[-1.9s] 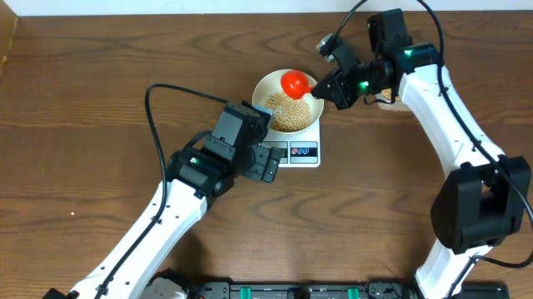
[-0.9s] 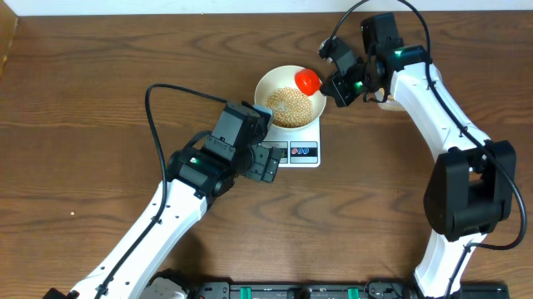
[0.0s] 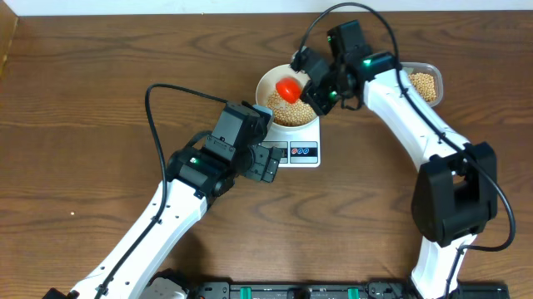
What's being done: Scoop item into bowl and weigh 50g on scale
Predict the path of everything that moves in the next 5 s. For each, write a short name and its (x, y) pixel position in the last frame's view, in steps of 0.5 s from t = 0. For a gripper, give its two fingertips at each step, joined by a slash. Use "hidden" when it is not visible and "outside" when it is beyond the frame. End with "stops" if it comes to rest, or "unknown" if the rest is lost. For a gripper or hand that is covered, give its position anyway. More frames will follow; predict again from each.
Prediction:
red scoop: (291, 91) (289, 100) (285, 108) (285, 110) (296, 93) (336, 76) (409, 78) (398, 70) (365, 59) (332, 49) (299, 73)
robot's right gripper: (302, 98)/(302, 98) (301, 108)/(301, 108) (297, 115)/(297, 115) (300, 113)/(300, 113) (315, 97)/(315, 97) (358, 83)/(358, 83) (428, 86)/(428, 86) (438, 85)/(438, 85) (436, 74)/(436, 74) (354, 53)/(354, 53) (306, 85)/(306, 85)

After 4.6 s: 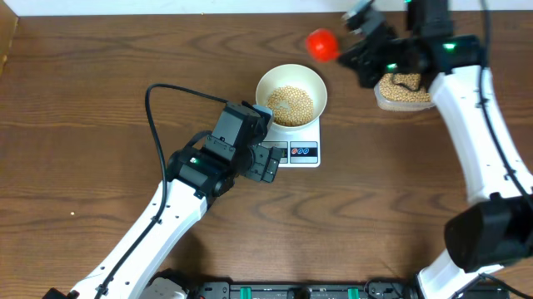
red scoop: (326, 47) (292, 80) (291, 87) (286, 93) (282, 102) (281, 105) (279, 110) (277, 115) (289, 100) (330, 78) (400, 67)
robot's right gripper: (337, 60)/(337, 60) (305, 89)/(305, 89) (302, 94)/(302, 94) (298, 102)/(298, 102) (294, 110)/(294, 110) (294, 109)/(294, 109) (292, 114)/(292, 114) (291, 116)/(291, 116) (305, 108)/(305, 108) (344, 81)/(344, 81) (429, 76)/(429, 76)

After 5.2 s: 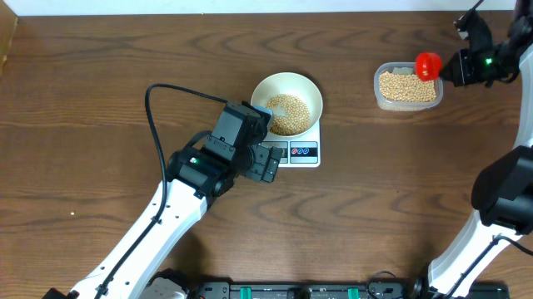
red scoop: (431, 67) (433, 69) (393, 69) (341, 70) (290, 71) (300, 84) (309, 83) (306, 77) (300, 78) (294, 78) (288, 86)
cream bowl with beans: (286, 105) (286, 105) (286, 105) (286, 105) (286, 105) (288, 103) (293, 98) (294, 94) stops
robot's right gripper: (443, 74)/(443, 74) (440, 76)/(440, 76) (424, 68)/(424, 68) (354, 26)/(354, 26) (306, 76)/(306, 76) (314, 90)/(314, 90) (322, 84)/(322, 84) (316, 82)/(316, 82) (310, 84)/(310, 84) (305, 88)/(305, 88) (297, 93)/(297, 93)

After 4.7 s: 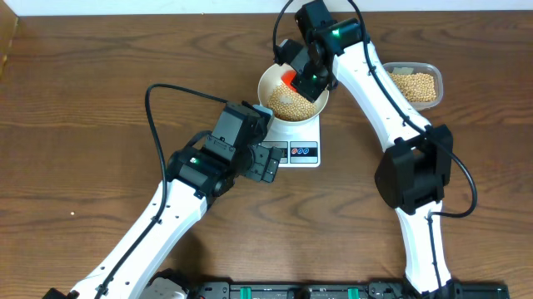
red scoop: (291, 81) (285, 90) (279, 99) (280, 99) (294, 86) (310, 69) (321, 58) (325, 53) (339, 59) (420, 56) (425, 72)
robot's right gripper: (302, 90)/(302, 90) (293, 96)/(293, 96) (289, 102)/(289, 102) (293, 102)/(293, 102) (310, 88)/(310, 88) (331, 74)/(331, 74) (347, 57)/(347, 57) (346, 59)/(346, 59) (362, 65)/(362, 65) (438, 66)/(438, 66) (433, 79)/(433, 79)

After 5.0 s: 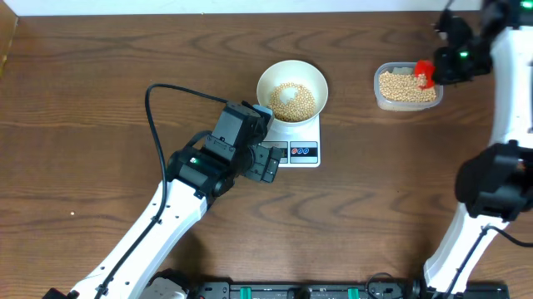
red scoop: (427, 74) (393, 52) (359, 30) (314, 44) (289, 73) (287, 82) (286, 81) (283, 88) (280, 98) (282, 99) (286, 93)
cream bowl with beans: (292, 93) (292, 93) (292, 93) (292, 93) (292, 93) (292, 93) (291, 92) (289, 94) (287, 100) stops
robot's right gripper: (434, 79)/(434, 79) (434, 70)/(434, 70) (385, 46)/(385, 46) (319, 53)/(319, 53) (300, 82)/(300, 82) (298, 88)/(298, 88) (298, 87)/(298, 87) (294, 93)/(294, 93) (291, 104)/(291, 104) (300, 98)/(300, 98) (306, 99)/(306, 99)

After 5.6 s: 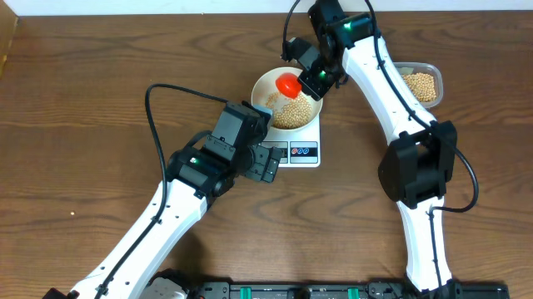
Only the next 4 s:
red scoop: (291, 86) (294, 81) (287, 81) (283, 79) (279, 76) (277, 76) (275, 77) (274, 78) (271, 84)
cream bowl with beans: (286, 100) (288, 96) (288, 96) (289, 93) (288, 92) stops
robot's right gripper: (307, 90)/(307, 90) (308, 88)/(308, 88) (303, 89)/(303, 89) (302, 87)/(302, 87) (298, 81)/(298, 81) (296, 85)/(296, 85) (293, 83)/(293, 83) (294, 87)/(294, 87) (286, 93)/(286, 93)

